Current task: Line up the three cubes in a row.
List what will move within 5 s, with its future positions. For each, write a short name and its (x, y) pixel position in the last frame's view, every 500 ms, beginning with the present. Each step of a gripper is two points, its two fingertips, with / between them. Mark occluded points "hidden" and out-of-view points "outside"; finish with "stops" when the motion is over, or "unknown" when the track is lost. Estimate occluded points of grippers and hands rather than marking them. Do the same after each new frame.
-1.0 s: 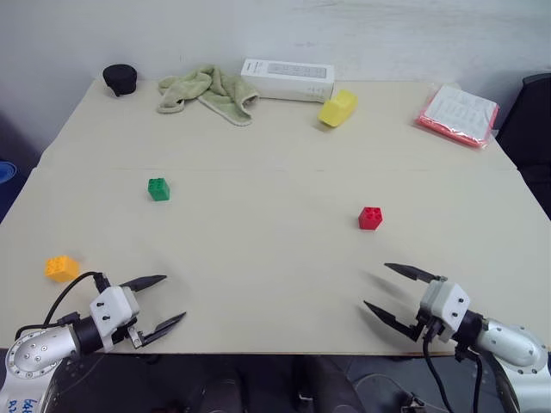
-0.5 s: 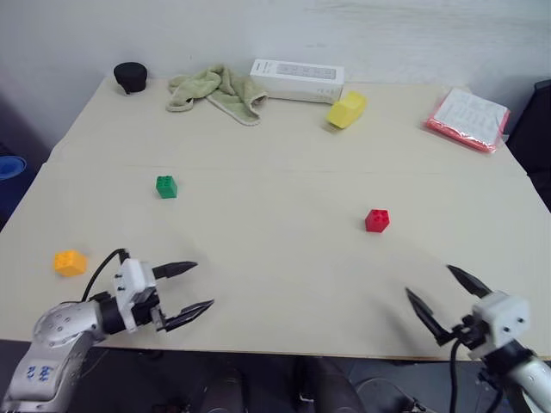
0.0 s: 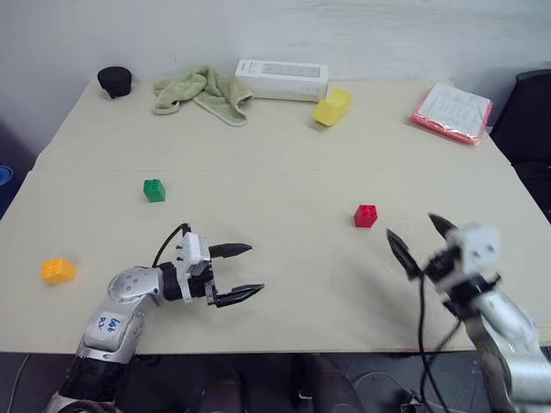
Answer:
red toy brick: (365, 216) (370, 218) (360, 213) (331, 272) (331, 275) (335, 275) stops
green toy brick: (154, 190) (158, 188) (158, 188) (158, 188) (158, 188) (167, 186) (164, 186) hidden (226, 174) (275, 262) (281, 269)
orange toy brick: (58, 270) (61, 268) (61, 268) (61, 268) (61, 268) (70, 261) (66, 263) (68, 262) stops
left gripper: (252, 247)/(265, 285) (257, 248)/(269, 285) (255, 246)/(268, 284) (244, 250)/(257, 286) (162, 260)/(188, 285) (119, 246)/(155, 249) (146, 171)/(184, 169) (159, 176)/(181, 174) (220, 164)/(238, 173) (282, 251)/(283, 273) (288, 258)/(287, 281)
right gripper: (429, 213)/(387, 228) (387, 216)/(361, 219) (372, 211)/(350, 216) (335, 260)/(330, 282) (354, 250)/(348, 289) (379, 232)/(359, 269) (386, 190)/(356, 227) (387, 201)/(354, 236) (386, 209)/(356, 250) (402, 242)/(383, 288) (401, 243)/(379, 286)

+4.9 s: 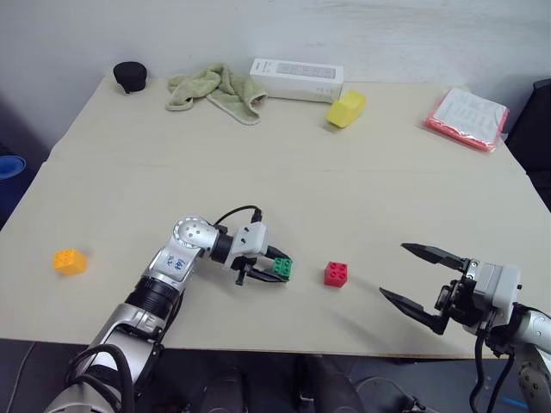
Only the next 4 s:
orange toy brick: (70, 262) (72, 260) (72, 260) (72, 260) (71, 261) (68, 261) (88, 253) (186, 232) (226, 260)
left gripper: (289, 258)/(288, 281) (285, 258)/(286, 283) (180, 276)/(199, 287) (76, 295)/(112, 290) (19, 294)/(64, 279) (28, 271)/(69, 253) (74, 246)/(97, 242) (185, 217)/(198, 234) (235, 250)/(233, 269)
right gripper: (400, 244)/(379, 287) (402, 237)/(380, 280) (390, 231)/(369, 275) (378, 225)/(359, 271) (369, 222)/(352, 269) (362, 226)/(348, 273) (363, 228)/(347, 275) (372, 227)/(354, 273) (393, 231)/(372, 276)

